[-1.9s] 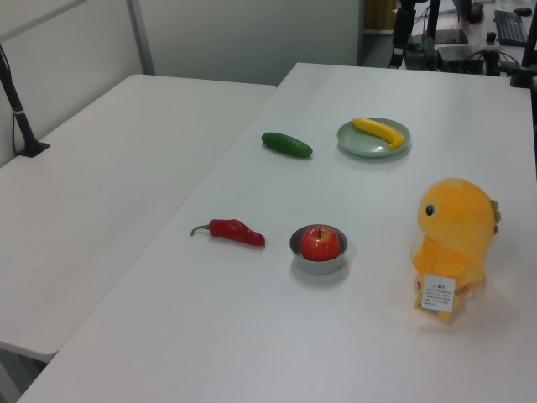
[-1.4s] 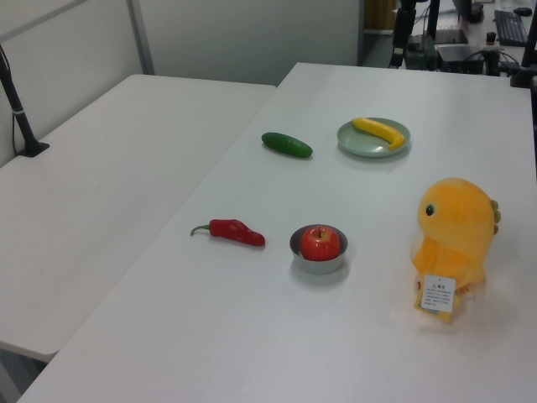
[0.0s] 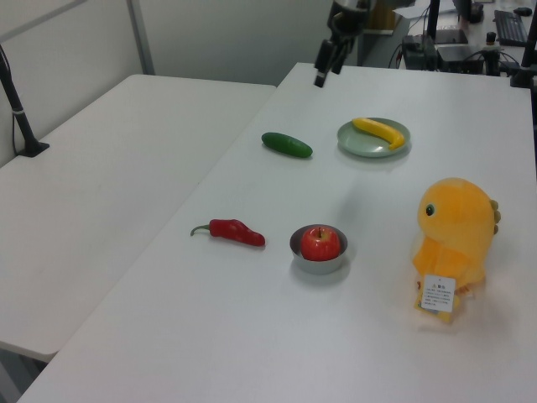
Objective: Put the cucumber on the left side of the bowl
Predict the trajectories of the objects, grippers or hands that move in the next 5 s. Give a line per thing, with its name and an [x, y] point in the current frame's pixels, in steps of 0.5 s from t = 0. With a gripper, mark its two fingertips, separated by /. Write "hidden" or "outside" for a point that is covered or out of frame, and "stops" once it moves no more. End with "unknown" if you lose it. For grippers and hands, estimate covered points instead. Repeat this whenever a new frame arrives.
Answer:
green cucumber: [287, 145] [287, 145] [287, 145] [287, 145] [287, 145] [288, 143] [283, 127] [280, 124] [277, 128] [280, 181] [294, 234]
gripper: [337, 73]/[321, 86] [313, 90]/[295, 102] [302, 111]/[284, 123] [301, 124]/[284, 138] [302, 130]/[287, 146] [300, 141]/[293, 150] [297, 128]/[289, 138] [291, 108]/[283, 117] [290, 124]/[283, 135] [292, 174]/[288, 187] [307, 227]/[304, 243]

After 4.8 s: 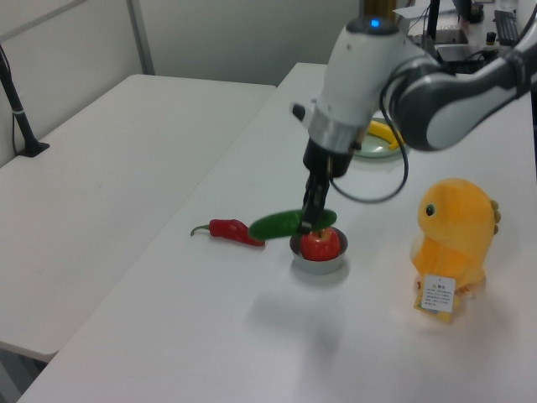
green cucumber: [293, 223] [297, 260] [303, 273] [305, 281] [305, 285] stops
gripper: [304, 213]/[301, 228] [309, 251]/[306, 268] [315, 263]/[312, 281] [316, 256]/[311, 283] [316, 251]/[311, 284] [317, 231]/[305, 263] [347, 179]/[329, 207] [403, 118]/[379, 137] [431, 64]/[404, 78] [426, 48]/[404, 60] [414, 54]/[402, 67]

